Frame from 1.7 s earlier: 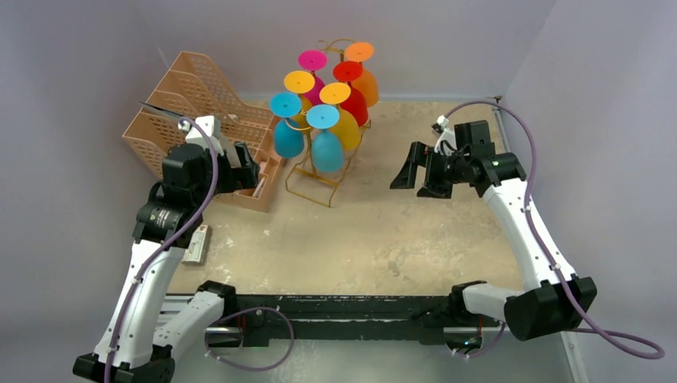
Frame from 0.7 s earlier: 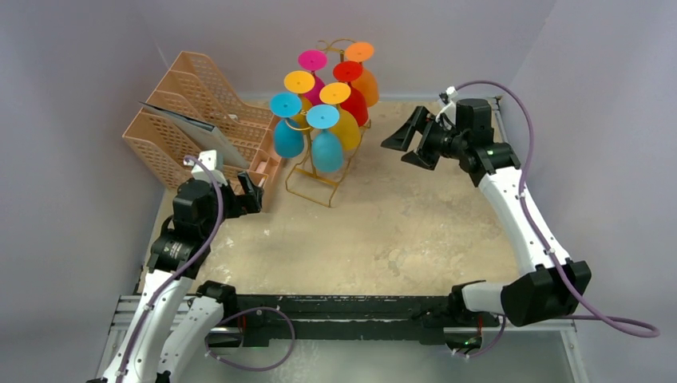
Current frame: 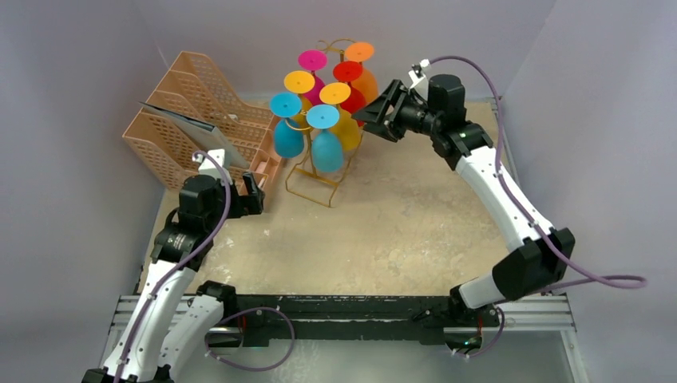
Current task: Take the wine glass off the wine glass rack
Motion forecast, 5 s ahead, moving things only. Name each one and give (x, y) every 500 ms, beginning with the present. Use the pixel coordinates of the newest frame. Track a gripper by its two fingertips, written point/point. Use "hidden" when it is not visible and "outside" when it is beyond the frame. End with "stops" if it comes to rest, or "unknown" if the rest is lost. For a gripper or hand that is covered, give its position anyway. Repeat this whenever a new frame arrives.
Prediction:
blue wine glass: (326, 142) (326, 142) (326, 142) (327, 140) (328, 138) (328, 138) (329, 140) (334, 141) (336, 139) (341, 145) (357, 163)
robot's right gripper: (353, 116)/(363, 126) (338, 117)/(344, 123) (336, 114)/(339, 117) (336, 115)/(337, 116) (336, 114)/(336, 114) (337, 111)/(338, 112) (343, 116)/(343, 116) (344, 118)/(345, 119) (350, 115)/(350, 115) (354, 121)/(354, 121) (368, 142)/(368, 142)

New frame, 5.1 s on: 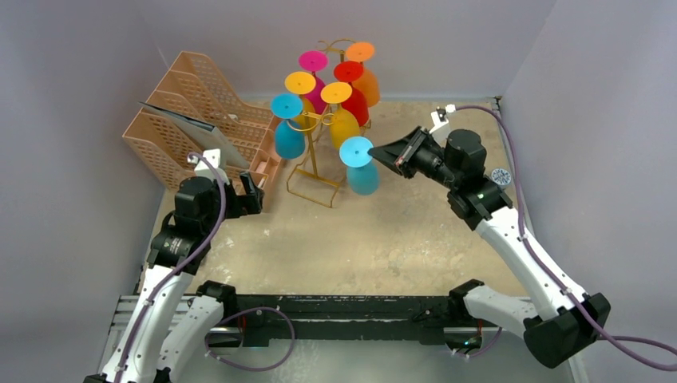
blue wine glass: (360, 167) (360, 191) (352, 212) (348, 217) (347, 215) (345, 211) (349, 211) (351, 211) (352, 211) (345, 214) (338, 218)
robot's left gripper: (228, 194)/(262, 192) (266, 188)/(288, 185) (302, 205)/(317, 208) (333, 218)/(343, 224) (340, 218)/(342, 219) (346, 222)/(346, 223) (345, 221)/(348, 226) (349, 225)/(352, 230) (351, 226)/(352, 228) (353, 233)/(353, 234) (339, 248)/(339, 249)
robot's right gripper: (370, 150)/(370, 150) (367, 177)/(367, 178) (355, 203)/(355, 203) (354, 208)/(355, 208) (352, 205)/(352, 205) (351, 214)/(352, 213) (355, 216)/(355, 216) (357, 215)/(357, 215) (358, 214)/(358, 214) (359, 222)/(363, 214) (380, 207)/(402, 197)

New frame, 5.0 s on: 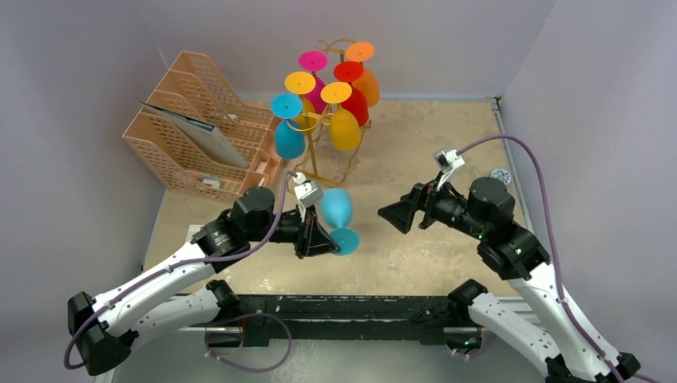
blue wine glass: (338, 218) (337, 220) (344, 228) (351, 235) (355, 242) (359, 248) (363, 248) (368, 243) (407, 230) (427, 207) (427, 188)
robot's left gripper: (339, 247)/(340, 248) (329, 256)/(330, 257) (331, 269)/(331, 271) (332, 278)/(331, 279) (332, 282)/(331, 283) (331, 283)/(330, 285) (335, 270)/(328, 288) (323, 233)/(326, 266) (267, 213)/(294, 231) (241, 210)/(274, 220) (234, 208)/(269, 216)
robot's right gripper: (378, 209)/(399, 197) (375, 214)/(402, 210) (363, 211)/(380, 205) (359, 215)/(363, 209) (366, 231)/(364, 226) (367, 230)/(366, 229) (371, 234)/(371, 234) (378, 237)/(378, 237) (395, 212)/(395, 212) (426, 194)/(426, 194) (418, 171)/(418, 171)

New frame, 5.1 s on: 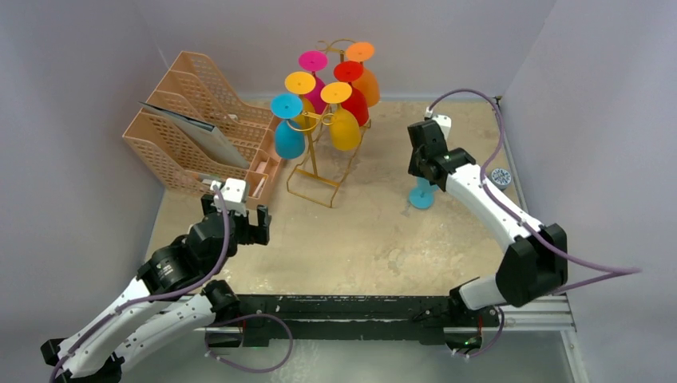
blue wine glass: (426, 184) (415, 166) (407, 154) (404, 152) (398, 154) (395, 157) (402, 155) stops
robot's left gripper: (234, 208)/(269, 215) (221, 209)/(259, 211) (225, 201)/(263, 204) (238, 181)/(277, 188) (247, 170)/(283, 178) (250, 164)/(286, 175) (250, 161)/(286, 173) (250, 161)/(286, 172) (251, 164)/(287, 174) (258, 185)/(292, 188) (250, 182)/(285, 182)
robot's right gripper: (420, 167)/(420, 167) (407, 140)/(408, 140) (399, 134)/(400, 134) (398, 130)/(398, 130) (389, 140)/(390, 140) (385, 142)/(386, 142) (394, 144)/(394, 144) (386, 148)/(399, 146) (393, 121)/(426, 125) (360, 104)/(376, 115) (346, 89)/(351, 99)

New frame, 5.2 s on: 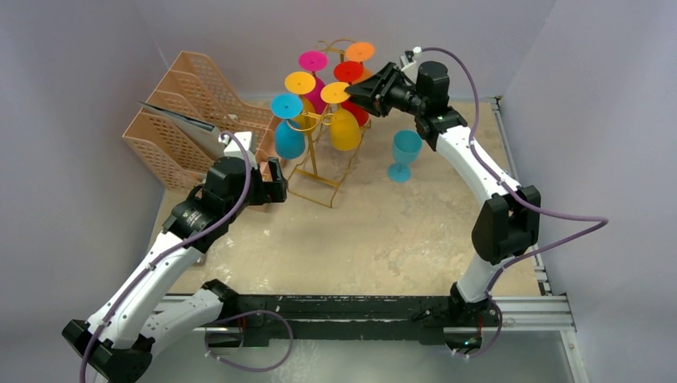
yellow wine glass: (342, 120) (340, 119) (333, 115) (332, 114) (333, 116) (334, 116) (336, 117) (340, 113) (346, 117) (353, 127) (355, 148)
robot's left gripper: (250, 182)/(285, 182) (250, 183)/(285, 182) (249, 182)/(284, 181) (248, 182)/(284, 181) (249, 182)/(285, 181) (251, 182)/(286, 182) (251, 182)/(286, 182) (249, 182)/(284, 181) (249, 187)/(284, 185) (251, 196)/(284, 194) (274, 198)/(302, 200)
robot's right gripper: (346, 90)/(350, 98) (347, 92)/(348, 95) (345, 91)/(345, 92) (345, 91)/(345, 91) (346, 93)/(346, 93) (347, 92)/(348, 93) (350, 94)/(350, 94) (356, 92)/(356, 93) (359, 96)/(359, 97) (363, 104)/(363, 104) (367, 138)/(367, 138)

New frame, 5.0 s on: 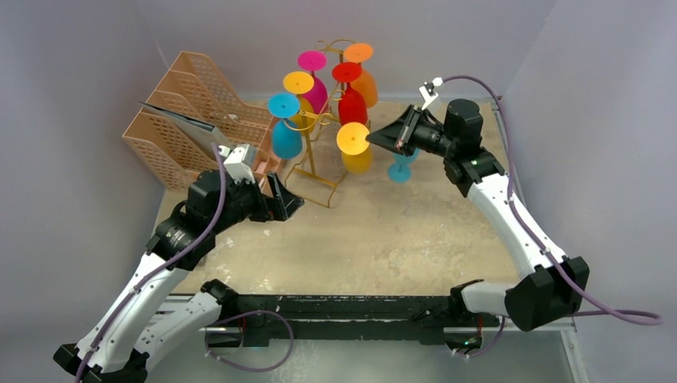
yellow wine glass: (355, 148) (343, 197) (334, 197) (330, 191) (337, 192) (342, 195) (343, 191) (343, 190) (341, 189) (341, 187) (342, 197)
robot's left gripper: (274, 198)/(302, 200) (311, 196)/(327, 197) (324, 200)/(328, 201) (329, 204)/(329, 204) (333, 204)/(333, 205) (332, 204)/(336, 207) (336, 201)/(339, 203) (340, 195)/(341, 196) (341, 198)/(341, 198) (337, 204)/(337, 205) (330, 230)/(330, 231)
robot's right gripper: (367, 137)/(367, 137) (353, 190)/(353, 190) (345, 187)/(345, 187) (343, 189)/(345, 189) (342, 195)/(342, 195) (346, 192)/(346, 192) (347, 187)/(347, 187) (347, 187)/(347, 187) (347, 191)/(351, 190) (357, 183)/(376, 176) (373, 168)/(396, 177)

